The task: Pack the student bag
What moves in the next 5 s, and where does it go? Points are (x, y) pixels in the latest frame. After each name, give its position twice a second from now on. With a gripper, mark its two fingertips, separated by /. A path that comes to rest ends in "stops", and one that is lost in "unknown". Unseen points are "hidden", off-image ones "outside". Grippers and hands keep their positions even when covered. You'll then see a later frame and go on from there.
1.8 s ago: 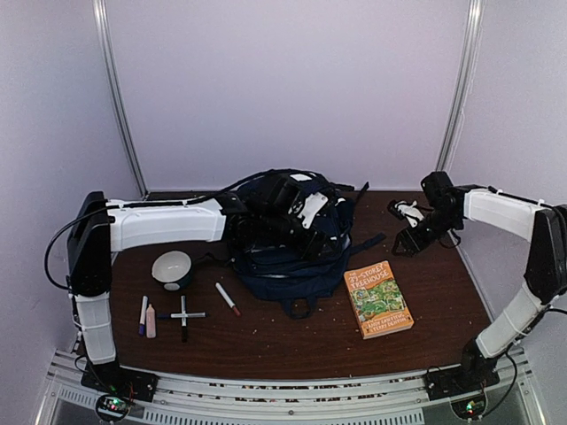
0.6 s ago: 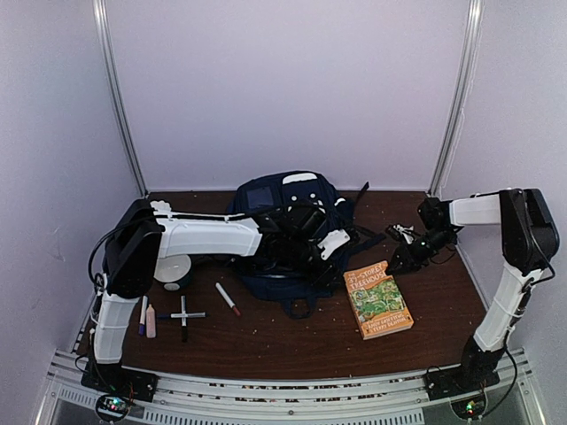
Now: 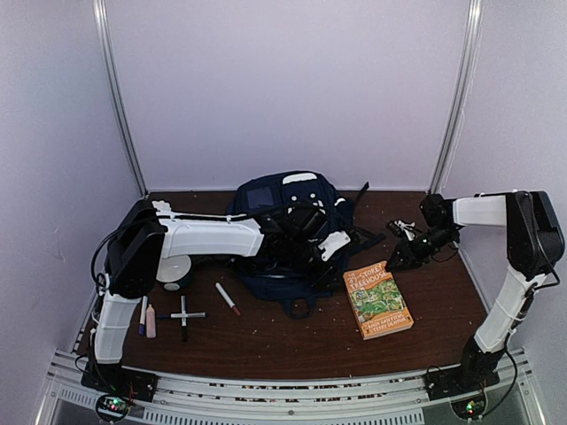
orange paperback book: (378, 299) (378, 299) (378, 299) (378, 299) (378, 299) (379, 299) (379, 298) (379, 294) (381, 290) (380, 280) (380, 276)
robot's left gripper: (335, 274)/(343, 286) (336, 274)/(344, 286) (336, 275)/(344, 287) (336, 275)/(344, 288) (337, 276)/(345, 289) (338, 274)/(346, 287) (333, 265)/(346, 279) (344, 254)/(356, 256) (343, 256)/(356, 256) (346, 253)/(355, 249) (354, 252)/(361, 248)
robot's right gripper: (387, 269)/(390, 269) (386, 269)/(390, 269) (387, 267)/(391, 268) (386, 270)/(390, 271) (385, 270)/(388, 271) (384, 272)/(387, 273) (382, 272)/(382, 272) (381, 264)/(381, 264) (384, 256)/(384, 256) (384, 241)/(384, 241) (385, 245)/(386, 245)

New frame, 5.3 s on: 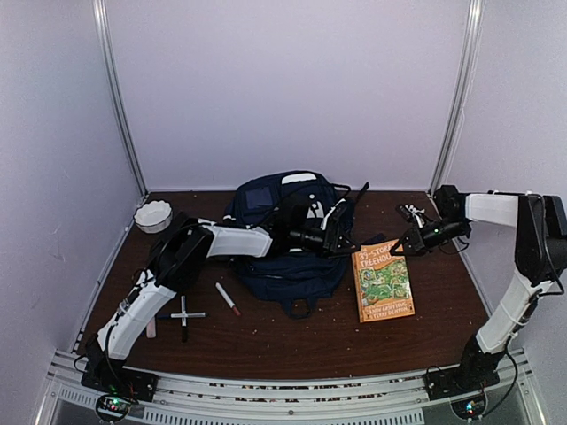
orange paperback book: (383, 281) (384, 283) (374, 280) (364, 277) (355, 279) (350, 275) (348, 252) (341, 241) (334, 234) (327, 202) (323, 191)
robot's left gripper: (356, 253)/(360, 250) (359, 253)/(361, 251) (350, 250)/(352, 248) (341, 237)/(343, 236) (335, 239)/(336, 239) (331, 238)/(333, 239) (328, 231)/(332, 235) (332, 236)/(335, 238) (329, 228)/(330, 228) (321, 194)/(322, 193) (316, 184)/(316, 183)
robot's right gripper: (391, 252)/(392, 253) (392, 250)/(397, 250) (401, 215)/(416, 207) (385, 245)/(393, 240) (371, 257)/(371, 251) (372, 259)/(370, 259) (370, 234)/(369, 233) (359, 223)/(359, 222) (355, 208)/(358, 207) (342, 193)/(345, 193) (336, 204)/(336, 206)

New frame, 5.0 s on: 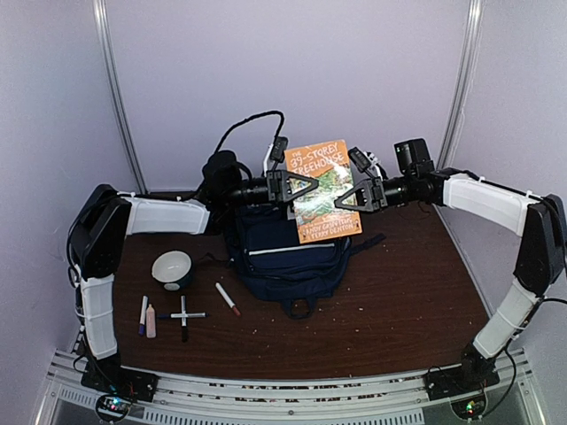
orange paperback book: (323, 191) (323, 189) (332, 192) (355, 199) (363, 202) stops
robot's left gripper: (316, 184)/(316, 183) (313, 182)/(313, 181) (298, 208)/(304, 207) (284, 252)/(290, 266) (285, 270)/(286, 279) (286, 268)/(286, 283) (283, 273)/(283, 282) (288, 261)/(289, 273) (296, 260)/(297, 274) (298, 256)/(299, 269) (296, 263)/(295, 279)
robot's right gripper: (336, 204)/(336, 206) (336, 203)/(336, 204) (349, 203)/(349, 205) (373, 211)/(375, 212) (375, 215)/(376, 216) stops

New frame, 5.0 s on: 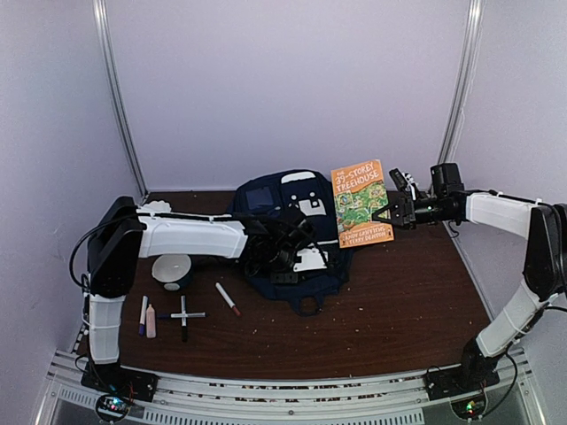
orange paperback book: (361, 204) (362, 204) (366, 209) (372, 224) (345, 239) (311, 253) (294, 249) (289, 248) (284, 238) (283, 237) (287, 240)
navy blue backpack: (293, 236) (292, 234) (293, 230) (298, 226) (300, 224) (300, 224) (295, 227) (294, 232) stops
robot's left gripper: (297, 261)/(296, 278) (296, 259)/(297, 271) (298, 230)/(299, 231) (297, 189)/(298, 191) (297, 182)/(298, 183) (297, 182)/(297, 184) (285, 178)/(286, 179) (281, 187)/(282, 189) (281, 189)/(282, 191) (281, 191)/(282, 193) (278, 193)/(279, 195)
robot's right gripper: (374, 216)/(375, 218) (373, 218)/(374, 219) (379, 205)/(380, 208) (383, 231)/(385, 235) (355, 250)/(357, 254) (320, 263)/(321, 268) (302, 252)/(303, 258) (300, 253)/(302, 259) (291, 238)/(292, 244) (289, 240)/(291, 245) (296, 245)/(304, 256)

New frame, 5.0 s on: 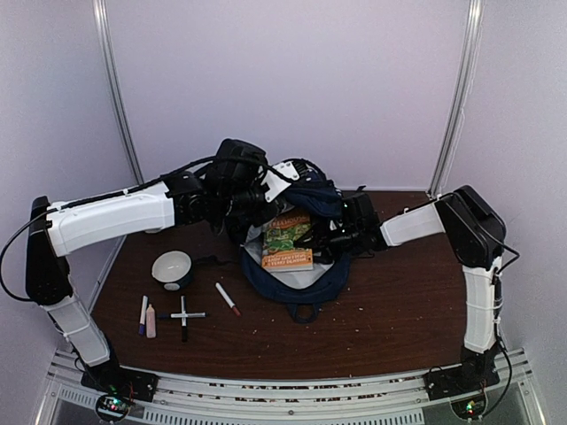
orange paperback book: (287, 240) (288, 243) (288, 243) (288, 244) (287, 241) (287, 235) (286, 229) (284, 228) hidden hidden hidden
robot's left gripper: (278, 193)/(279, 195) (277, 194)/(278, 196) (276, 195)/(277, 197) (277, 195)/(278, 196) (277, 196)/(278, 197) (277, 198)/(278, 199) (277, 197)/(278, 198) (277, 198)/(278, 200) (294, 229)/(302, 239) (266, 258)/(283, 289) (209, 252)/(227, 263)
robot's right gripper: (296, 244)/(303, 255) (302, 250)/(314, 261) (320, 264)/(325, 263) (306, 267)/(311, 253) (299, 284)/(299, 266) (302, 265)/(303, 247) (301, 244)/(304, 228) (309, 259)/(312, 242) (359, 304)/(358, 287) (345, 222)/(349, 208) (317, 232)/(322, 226)

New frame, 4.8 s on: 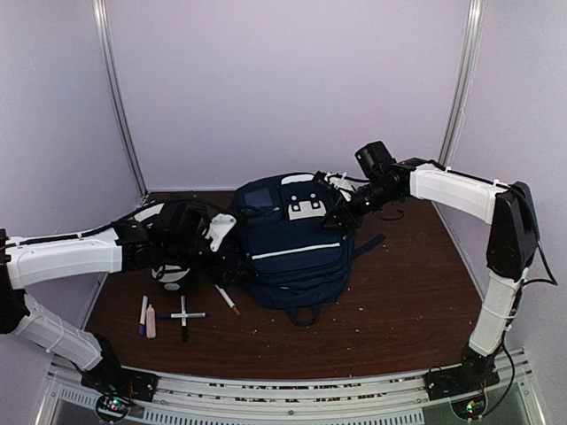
robot's left gripper: (226, 248)/(249, 270) (221, 267)/(233, 277) (223, 270)/(229, 276) (228, 269)/(233, 275) (233, 274)/(233, 275) (227, 277)/(228, 277) (230, 285)/(231, 286) (243, 296)/(244, 297) (251, 295)/(258, 308) (215, 248)/(232, 260) (219, 249)/(236, 255)
robot's right gripper: (322, 227)/(327, 218) (315, 234)/(319, 228) (314, 240)/(318, 235) (315, 243)/(318, 239) (315, 244)/(317, 240) (304, 240)/(307, 238) (252, 251)/(256, 251) (250, 250)/(255, 252) (259, 247)/(264, 249) (294, 246)/(299, 238) (301, 306)/(302, 290)

